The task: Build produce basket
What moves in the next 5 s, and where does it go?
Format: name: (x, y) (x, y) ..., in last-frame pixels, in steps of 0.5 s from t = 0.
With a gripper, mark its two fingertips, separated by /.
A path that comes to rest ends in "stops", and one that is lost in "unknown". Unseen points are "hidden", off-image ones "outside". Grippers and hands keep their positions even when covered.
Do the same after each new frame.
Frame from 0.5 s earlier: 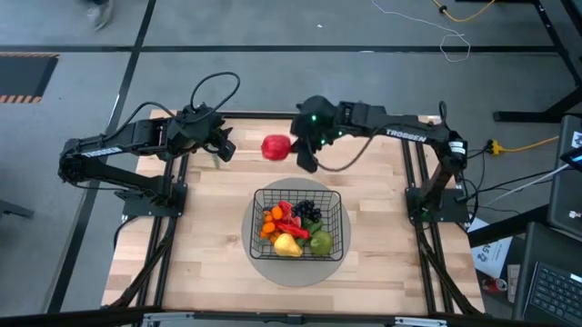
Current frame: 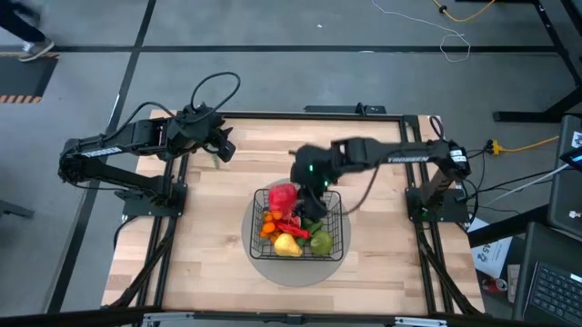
red bell pepper: (283, 197) (296, 206) (309, 215) (320, 223) stops
robot's left gripper: (227, 121)/(233, 127) (230, 127)/(236, 134) (233, 132)/(238, 139) (236, 139)/(241, 146) (234, 151)/(239, 158) (227, 168)/(230, 176) (223, 174)/(224, 183) (219, 175)/(217, 183) (217, 183)/(214, 191) (225, 189)/(222, 197) (229, 192)/(226, 200)
robot's right gripper: (297, 195)/(297, 195) (299, 210)/(300, 210) (323, 215)/(324, 214) (329, 226)/(335, 220) (319, 229)/(326, 221) (289, 229)/(289, 217) (329, 193)/(330, 181) (338, 203)/(337, 191) (355, 207)/(351, 197) (364, 207)/(360, 198) (368, 213)/(363, 203)

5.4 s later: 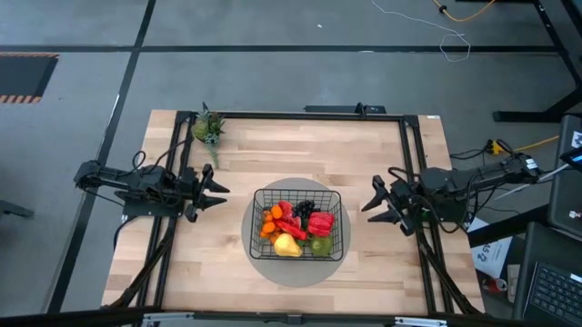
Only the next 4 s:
robot's right gripper: (367, 220)/(362, 211) (369, 224)/(363, 215) (377, 231)/(369, 222) (383, 227)/(375, 218) (391, 224)/(383, 214) stops

